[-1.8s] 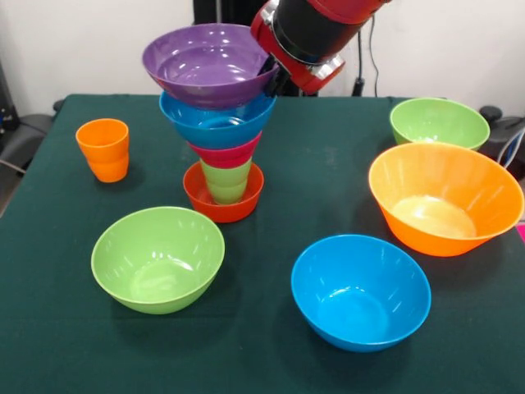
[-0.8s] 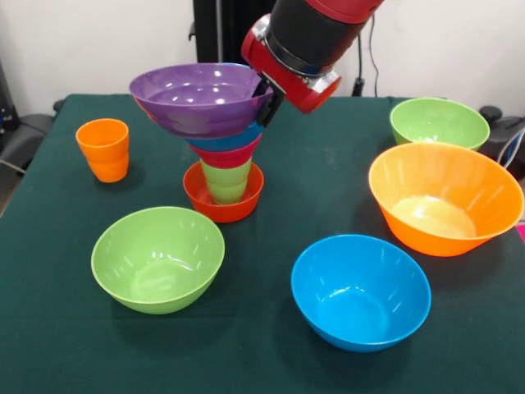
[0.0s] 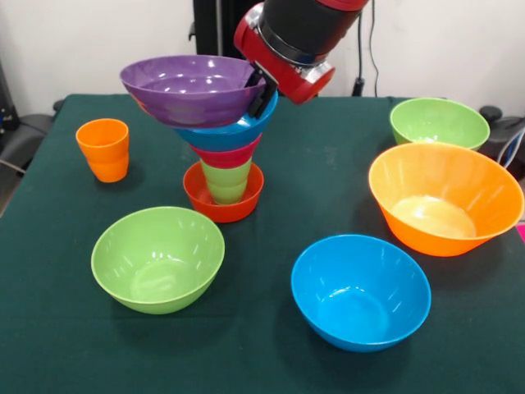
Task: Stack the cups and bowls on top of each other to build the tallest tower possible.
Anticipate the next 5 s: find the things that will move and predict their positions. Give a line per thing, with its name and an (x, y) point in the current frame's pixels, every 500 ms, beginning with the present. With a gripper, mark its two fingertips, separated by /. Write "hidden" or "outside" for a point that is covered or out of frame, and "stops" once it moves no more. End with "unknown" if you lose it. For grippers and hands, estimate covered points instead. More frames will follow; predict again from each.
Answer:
purple bowl: (194, 89) (205, 88) (216, 83) (224, 72) (220, 68) (216, 69) (214, 71) (212, 79) (212, 85) stops
gripper: (249, 114)/(249, 114) (257, 113)/(257, 113) (273, 110)/(273, 110) (279, 96)/(279, 96) (275, 94)/(275, 94) (270, 96)/(270, 96) (268, 98)/(268, 98) (266, 108)/(266, 108) (266, 114)/(266, 114) (265, 114)/(265, 114) (261, 112)/(261, 112)

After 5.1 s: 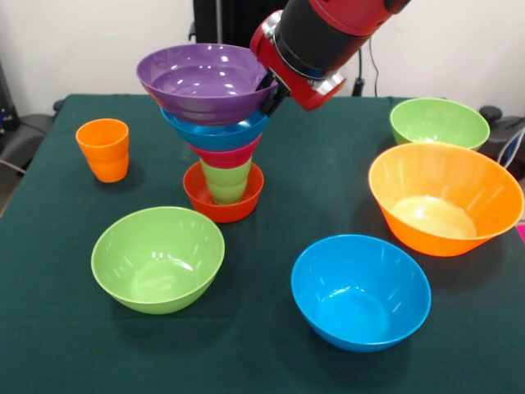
purple bowl: (208, 83) (211, 85) (218, 87) (223, 91) (228, 90) (234, 80) (232, 72) (219, 66) (213, 67) stops
gripper: (261, 112)/(261, 112) (265, 113)/(265, 113) (273, 115)/(273, 115) (276, 118)/(276, 118) (280, 120)/(280, 120) (288, 109)/(288, 109) (284, 102)/(284, 102) (268, 97)/(268, 97) (263, 102)/(263, 102) stops

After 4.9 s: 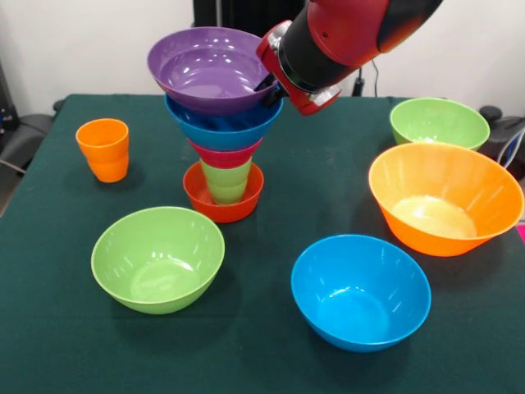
purple bowl: (213, 70) (213, 74) (212, 78) (214, 80) (217, 82) (219, 83) (219, 83) (219, 83) (219, 83) (219, 83) (217, 89)
gripper: (263, 104)/(263, 104) (263, 107)/(263, 107) (265, 112)/(265, 112) (266, 114)/(266, 114) (270, 115)/(270, 115) (272, 115)/(272, 115) (272, 115)/(272, 115) (272, 115)/(272, 115) (272, 115)/(272, 115) (272, 115)/(272, 115) (270, 120)/(270, 120)

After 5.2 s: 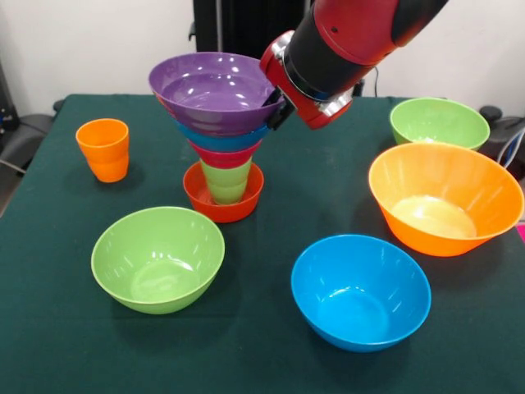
purple bowl: (217, 93) (212, 99) (212, 98) (217, 98) (224, 96) (225, 95) (226, 92) (224, 85) (223, 83) stops
gripper: (268, 125)/(268, 125) (263, 131)/(263, 131) (263, 130)/(263, 130) (269, 129)/(269, 129) (275, 126)/(275, 126) (277, 123)/(277, 123) (278, 120)/(278, 120) (276, 115)/(276, 115) stops

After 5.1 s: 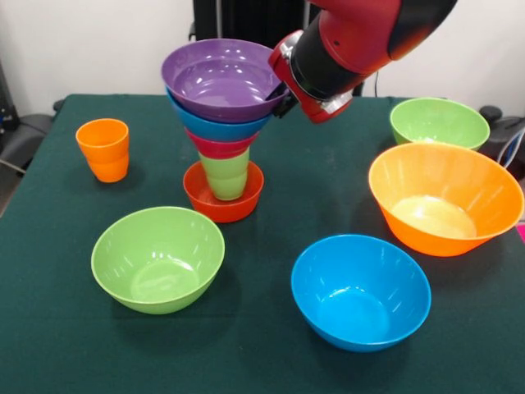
purple bowl: (225, 80) (219, 78) (217, 79) (217, 83) (217, 84) (217, 84) (213, 82) (208, 81) (206, 81) (207, 83) (212, 88)
blue bowl: (221, 101) (217, 99) (217, 100) (219, 110) (219, 111) (219, 111) (216, 110) (212, 109) (210, 108) (211, 109) (215, 112)
small pink bowl: (222, 133) (218, 131) (218, 132) (220, 140) (220, 140) (220, 140) (217, 139) (214, 138) (212, 138) (213, 138) (216, 140)
gripper: (274, 113)/(274, 113) (268, 112)/(268, 112) (266, 114)/(266, 114) (266, 116)/(266, 116) (266, 116)/(266, 116) (266, 116)/(266, 116) (262, 116)/(262, 116) (254, 116)/(254, 116) (254, 116)/(254, 116) (255, 116)/(255, 116) (260, 124)/(260, 124)

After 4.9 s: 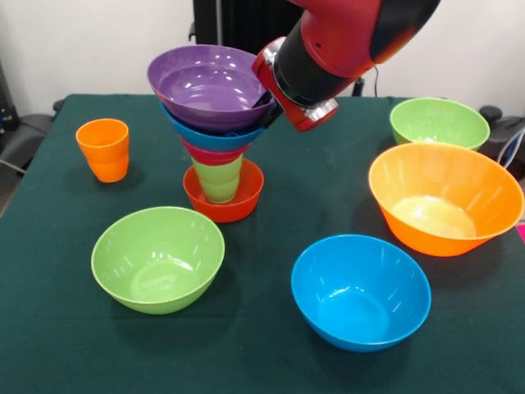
purple bowl: (212, 88) (216, 91) (213, 94) (211, 100) (210, 98) (209, 97) (210, 96) (210, 95) (210, 94) stops

